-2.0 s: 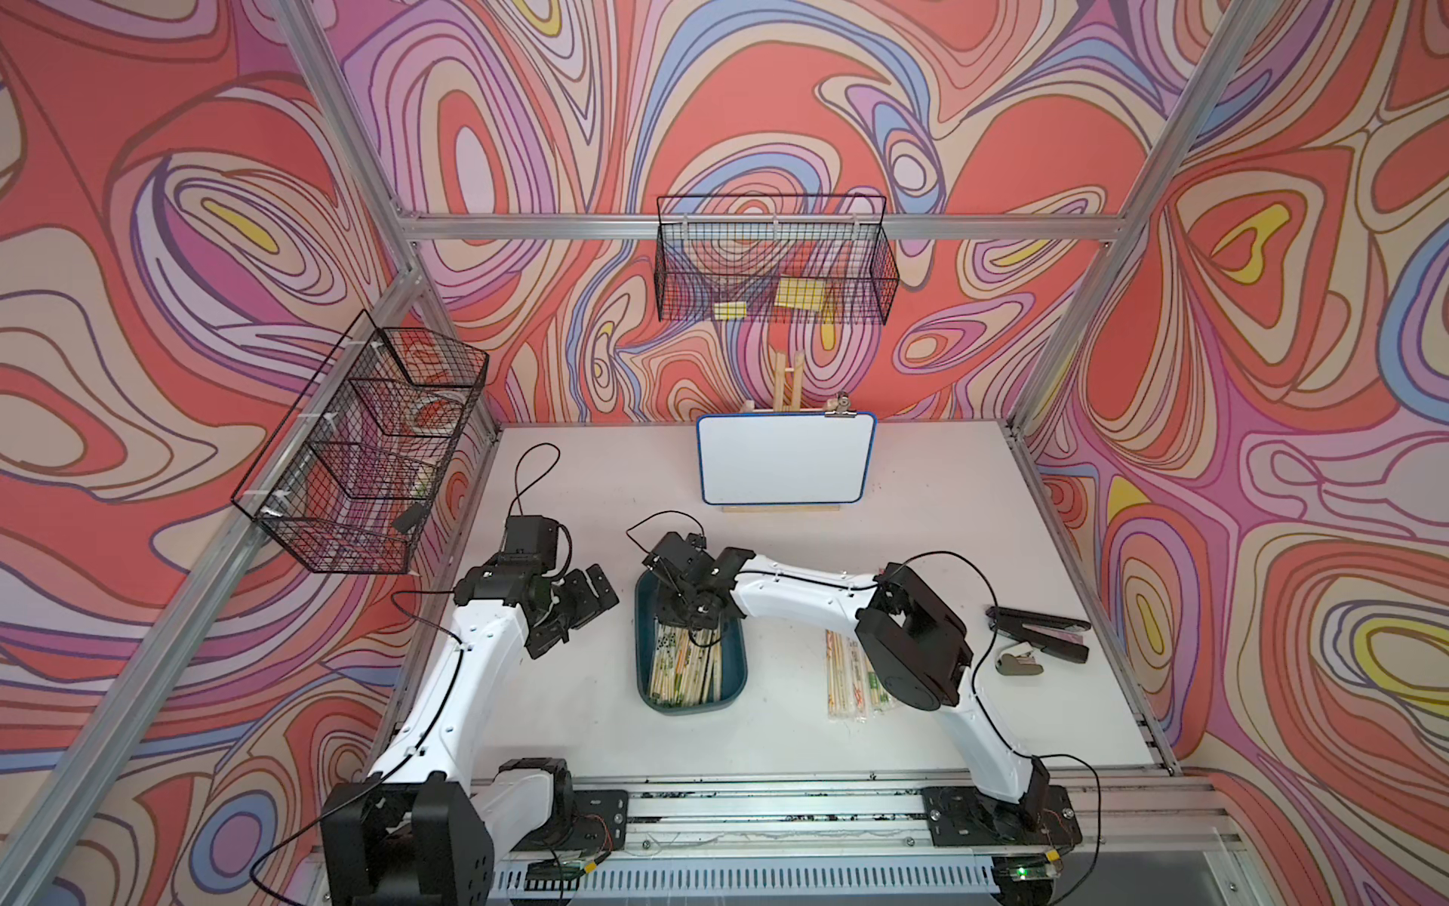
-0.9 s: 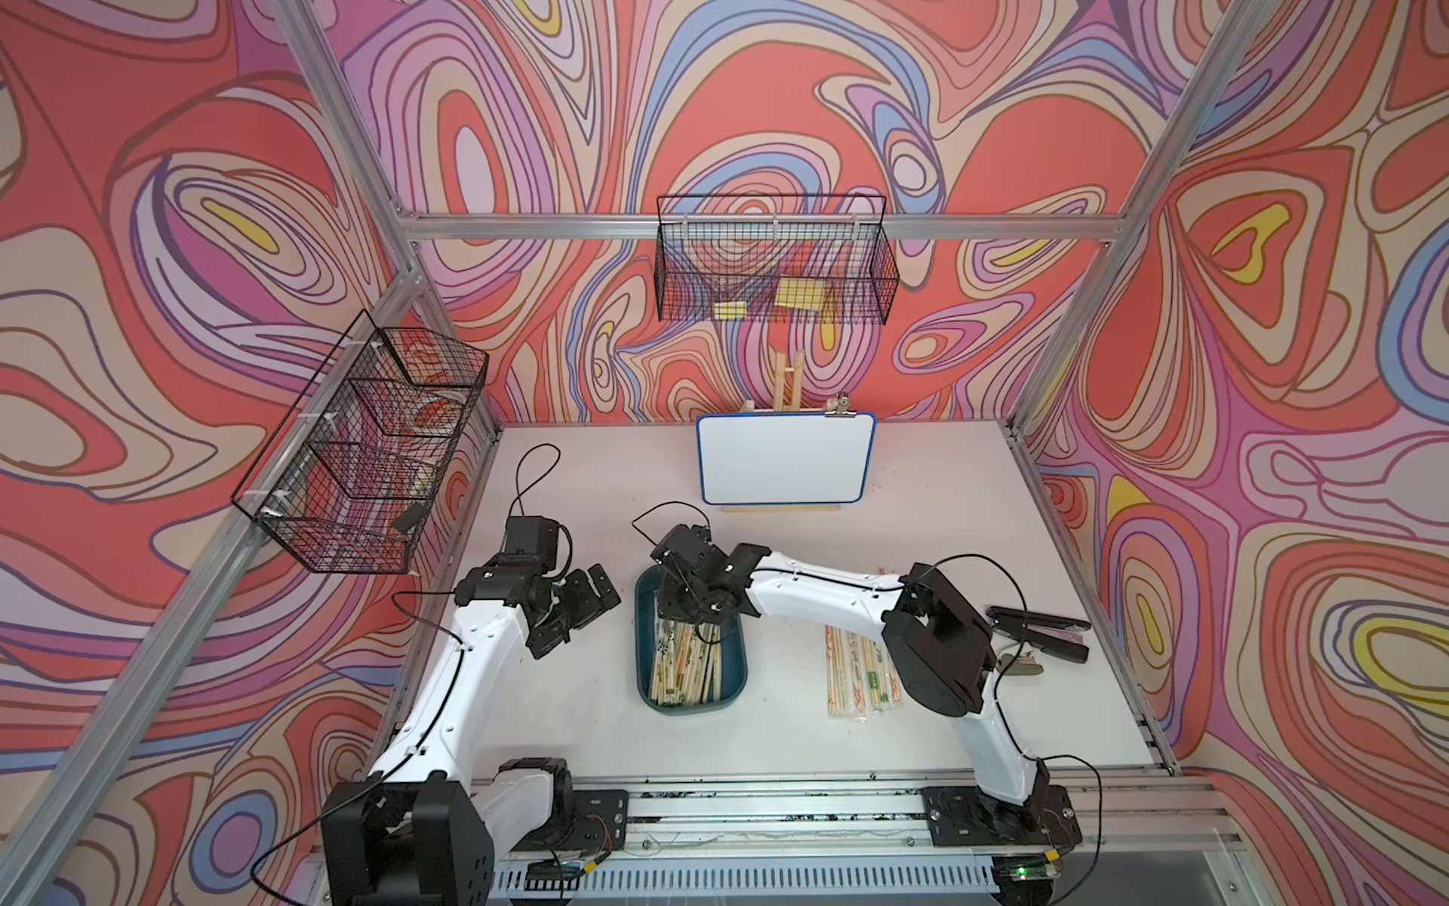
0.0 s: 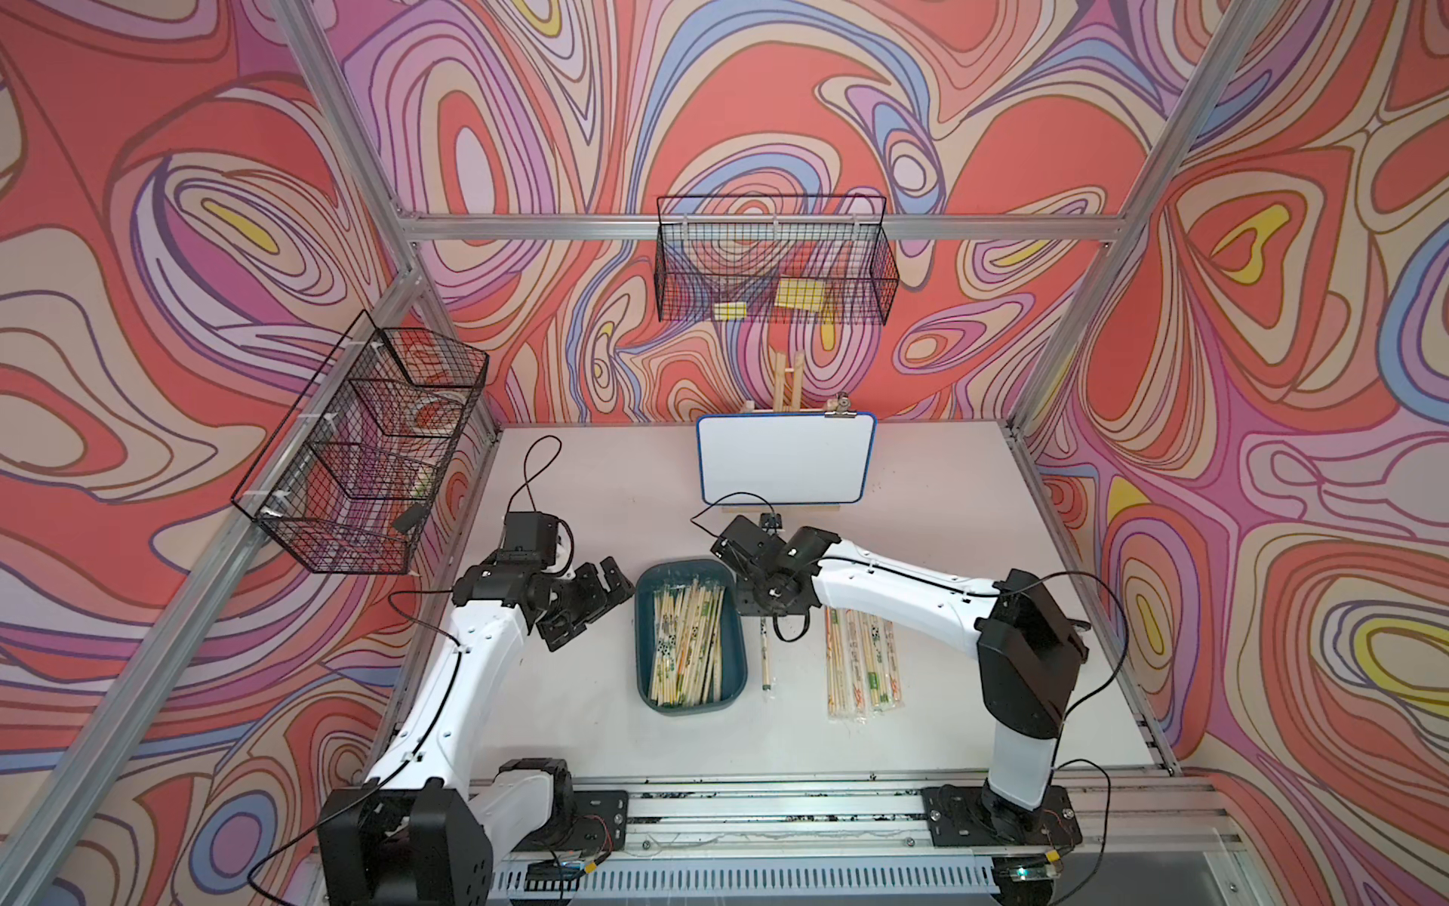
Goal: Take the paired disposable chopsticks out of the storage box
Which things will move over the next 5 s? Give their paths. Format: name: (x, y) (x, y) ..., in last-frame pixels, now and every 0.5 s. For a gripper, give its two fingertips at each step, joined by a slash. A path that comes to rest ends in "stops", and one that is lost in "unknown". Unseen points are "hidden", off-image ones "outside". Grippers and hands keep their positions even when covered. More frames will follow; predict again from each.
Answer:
wrapped chopstick pair with green print: (765, 639) (786, 644) (807, 650) stops
robot's right gripper: (760, 598)/(765, 599) (811, 606)/(816, 606) (813, 621)/(817, 621) (810, 625)/(816, 625) (805, 624)/(820, 624) (797, 610)/(814, 611) (717, 589)/(734, 590) (684, 613)/(698, 615) (677, 620)/(690, 621) stops

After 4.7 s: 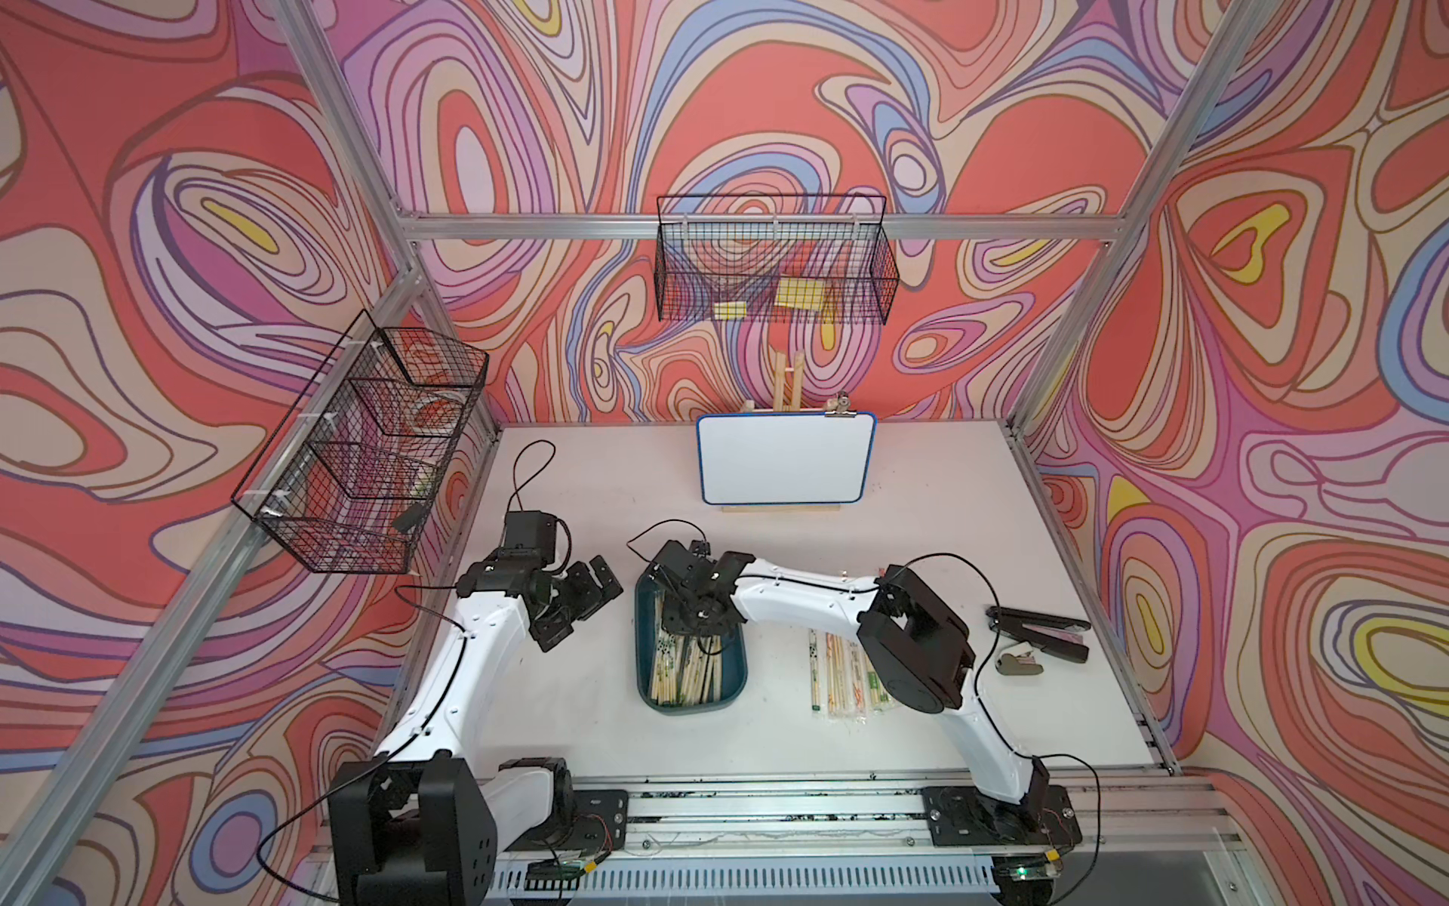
wrapped chopstick pair with red print: (679, 643) (679, 643) (679, 643) (681, 638) (701, 623) (764, 620) (803, 645) stops
robot's left gripper: (573, 626)/(619, 588) (575, 627)/(621, 589) (576, 628)/(622, 589) (577, 628)/(622, 589) (588, 624)/(632, 586) (610, 614)/(656, 582) (605, 609)/(655, 578) (598, 616)/(648, 583) (597, 629)/(648, 596) stops
robot's right gripper: (677, 623)/(686, 624) (681, 625)/(690, 626) (682, 625)/(693, 626) (685, 620)/(690, 621) (690, 584)/(695, 584) (767, 568)/(772, 568) (798, 611)/(803, 611) (794, 616)/(798, 616) (794, 619)/(799, 619) (794, 617)/(802, 616) (794, 613)/(812, 613)

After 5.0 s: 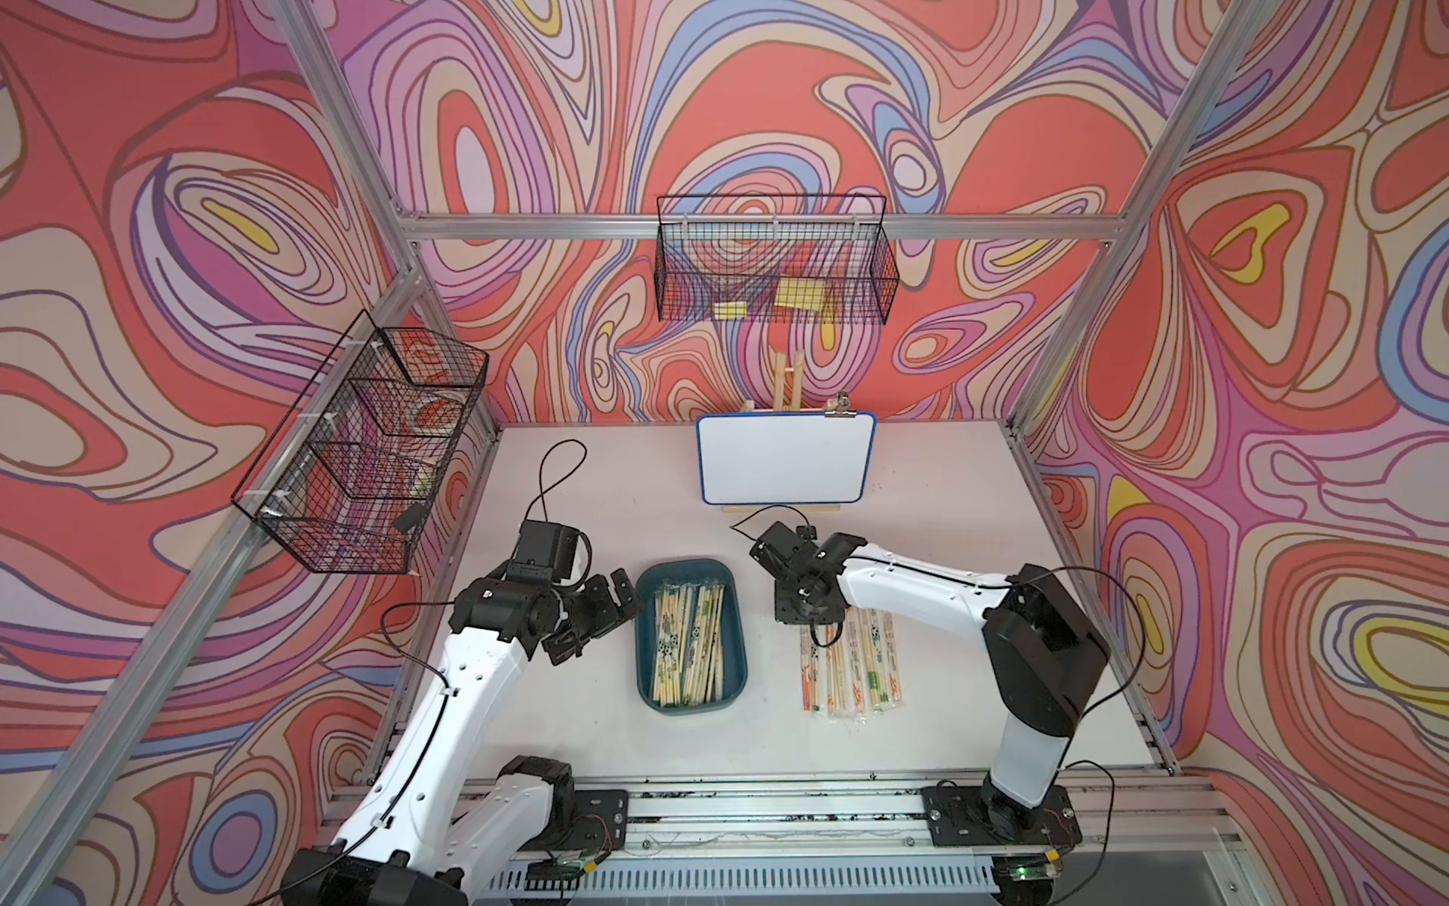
wrapped chopstick pair with green print: (670, 646) (670, 646) (670, 646) (670, 646) (670, 646) (670, 646) (670, 645) (671, 641) (672, 637) (707, 621) (750, 622)
robot's left gripper: (589, 636)/(642, 602) (582, 647)/(638, 616) (569, 636)/(619, 598) (560, 630)/(605, 588) (560, 628)/(604, 585) (560, 627)/(604, 584) (562, 629)/(605, 587) (563, 630)/(607, 587) (565, 629)/(608, 586) (572, 626)/(615, 584) (597, 633)/(642, 595)
robot's right gripper: (793, 610)/(811, 610) (742, 590)/(761, 591) (698, 610)/(716, 612) (664, 613)/(680, 616) (658, 621)/(672, 623) (656, 624)/(666, 626) (653, 626)/(665, 629) (657, 628)/(661, 629) (658, 623)/(662, 624) (681, 573)/(685, 574) (756, 587)/(760, 587)

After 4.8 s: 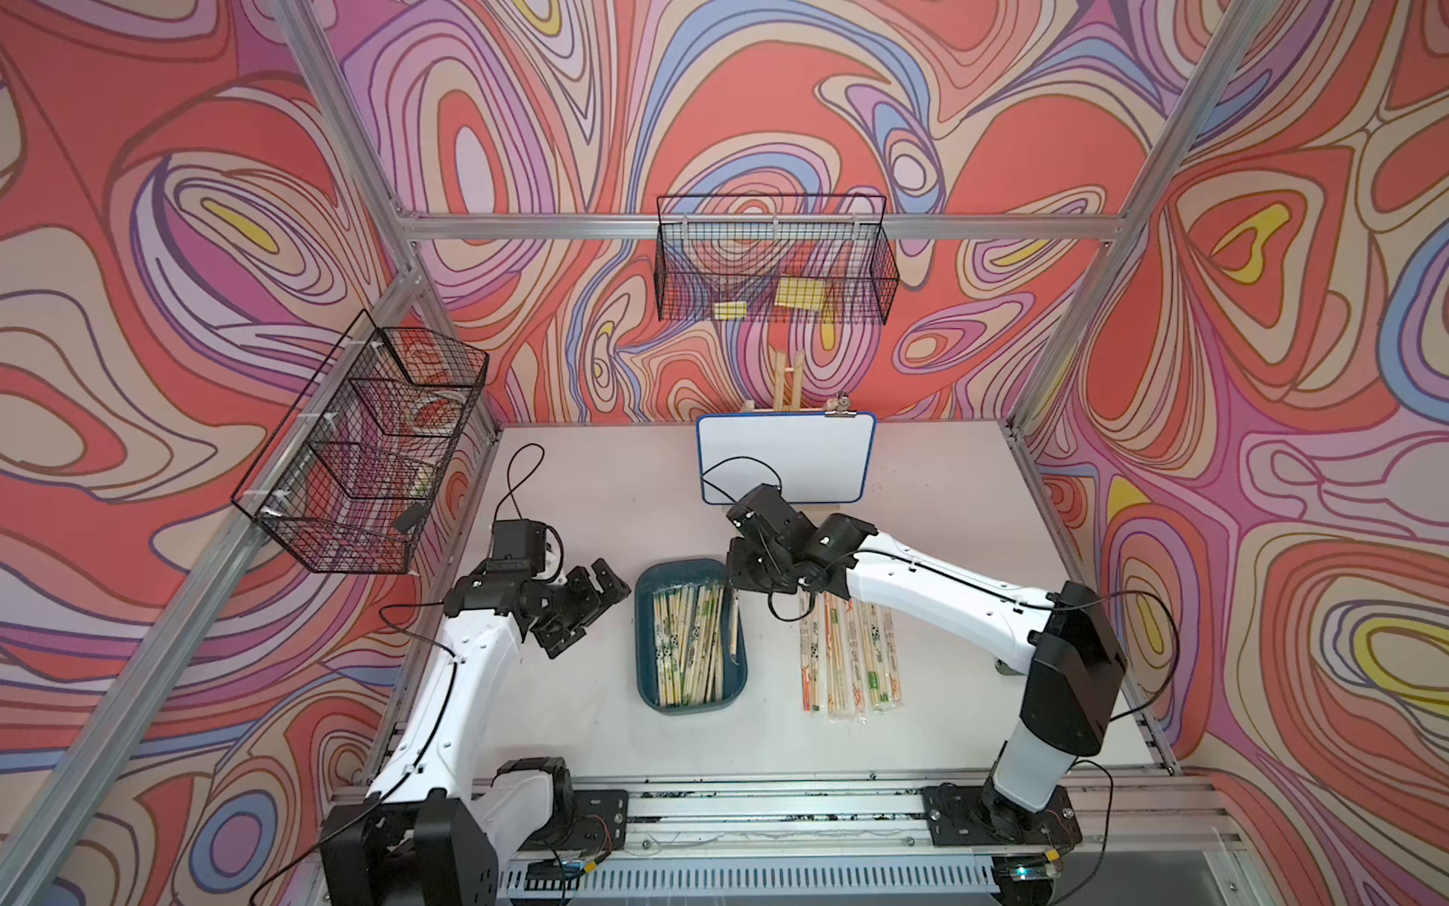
wrapped chopstick pair with green print: (733, 609) (775, 641) (788, 650) stops
robot's right gripper: (733, 572)/(738, 573) (774, 613)/(779, 613) (786, 626)/(790, 626) (793, 630)/(800, 630) (788, 625)/(805, 626) (772, 594)/(790, 596) (709, 593)/(727, 594) (703, 625)/(720, 626) (700, 633)/(716, 633) stops

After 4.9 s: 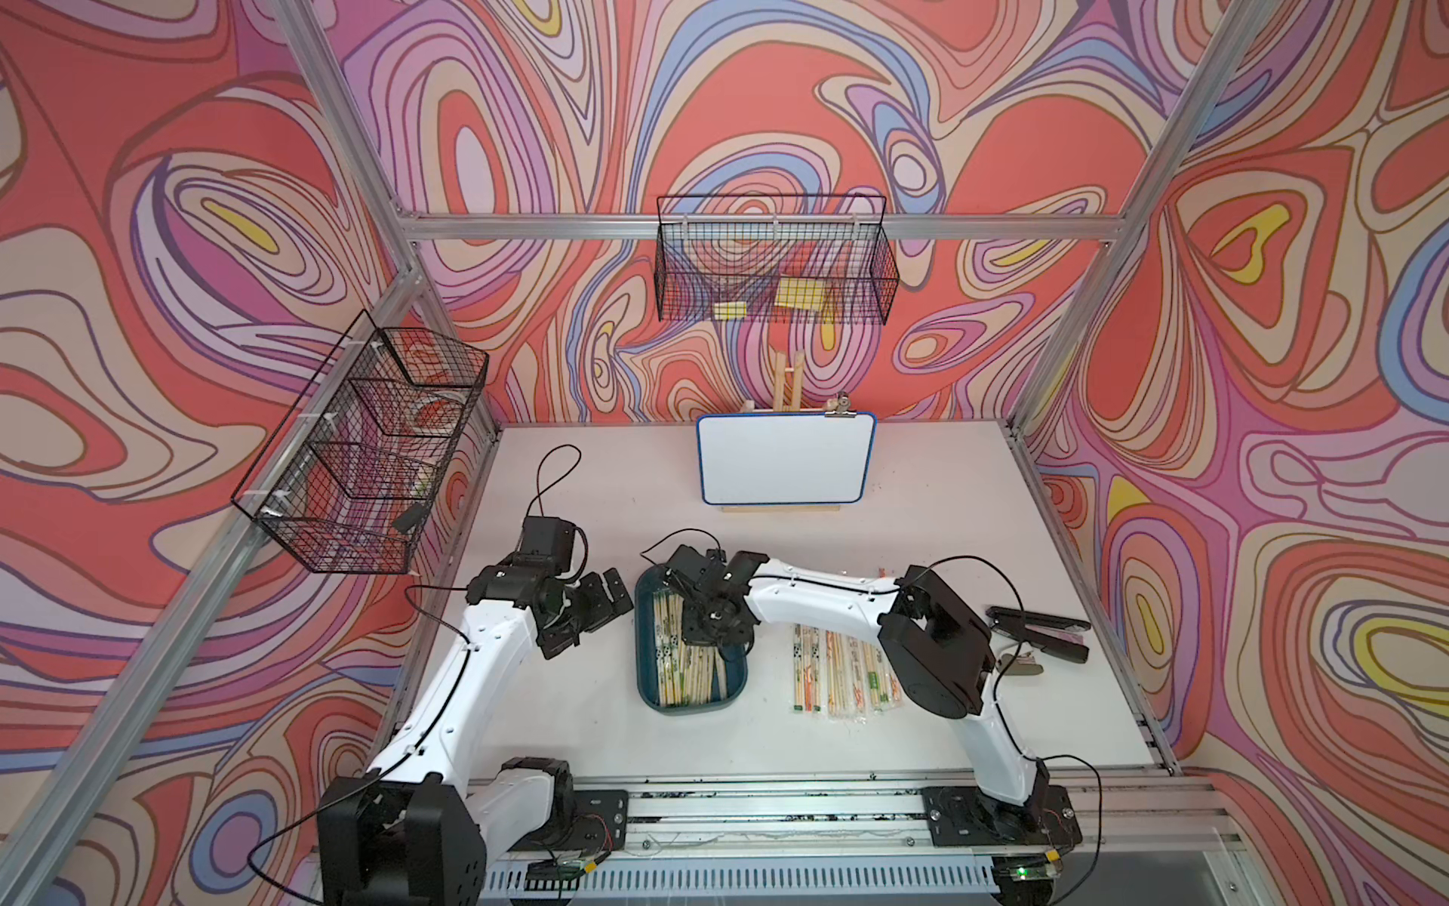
pale wrapped chopstick pair: (700, 646) (700, 639) (704, 623) (758, 618) (777, 648) stops
robot's right gripper: (702, 636)/(707, 636) (700, 626)/(704, 626) (698, 598)/(702, 598) (758, 586)/(763, 587) (774, 622)/(778, 623) (784, 631)/(788, 631) (784, 633)/(793, 633) (781, 620)/(797, 620) (745, 588)/(762, 590) (699, 604)/(715, 605) (689, 612)/(704, 612)

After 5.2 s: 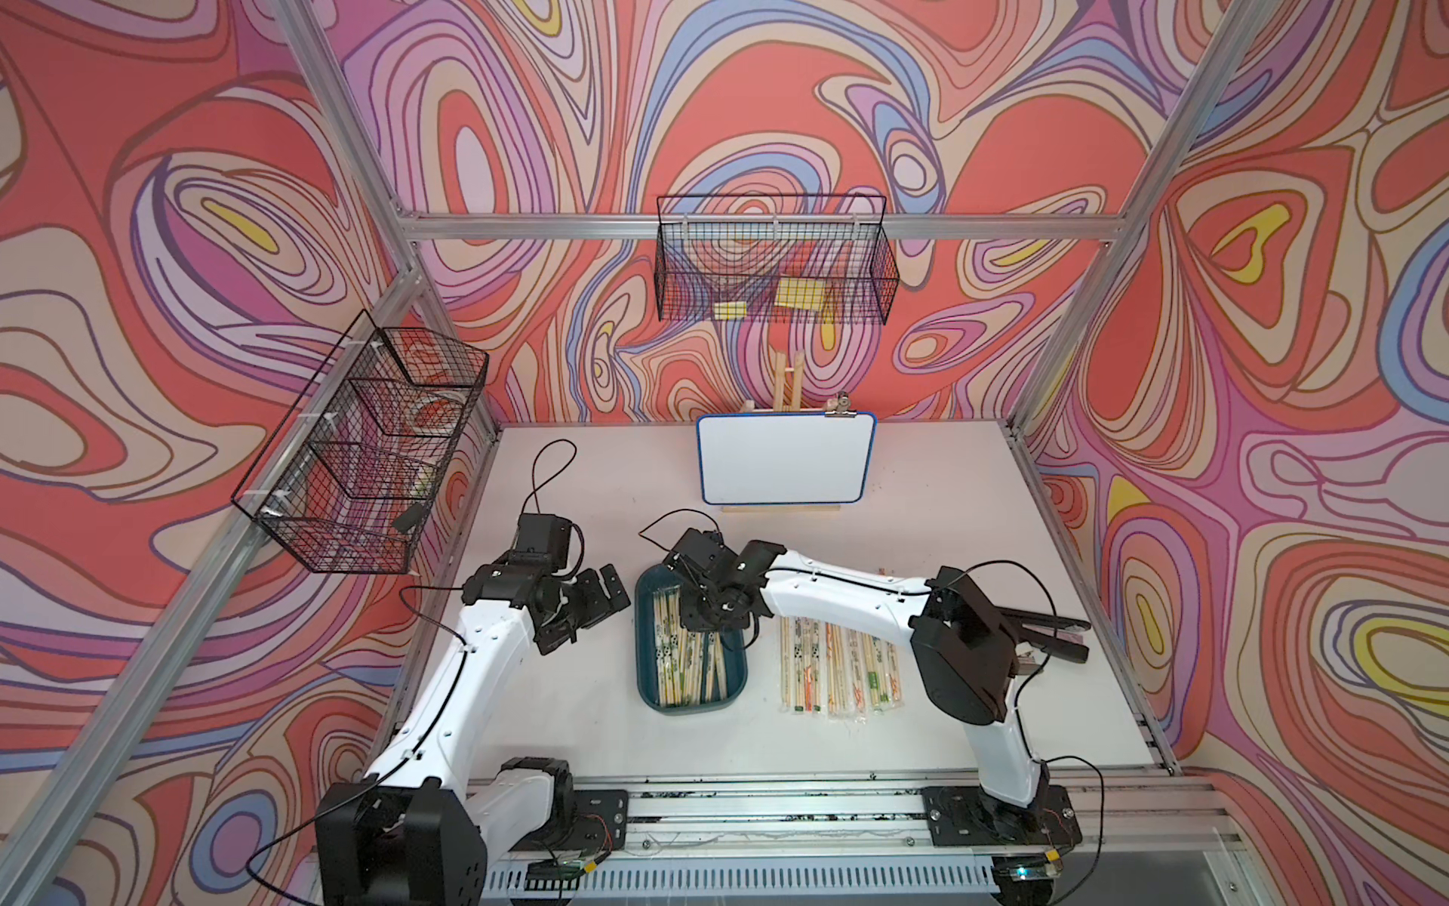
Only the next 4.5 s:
wrapped chopstick pair with green print: (684, 646) (684, 646) (684, 646) (683, 644) (681, 639) (681, 639) (702, 609) (753, 624) (771, 642) (773, 651)
robot's left gripper: (573, 630)/(625, 598) (576, 630)/(628, 598) (578, 630)/(630, 598) (578, 630)/(630, 598) (578, 631)/(630, 598) (579, 631)/(631, 598) (586, 631)/(636, 598) (599, 628)/(650, 598) stops
robot's right gripper: (691, 619)/(704, 620) (690, 628)/(701, 628) (687, 631)/(697, 631) (688, 632)/(692, 632) (682, 618)/(686, 618) (684, 619)/(688, 619) (703, 578)/(707, 578) (766, 591)/(770, 592) (766, 624)/(770, 624) (773, 631)/(777, 632)

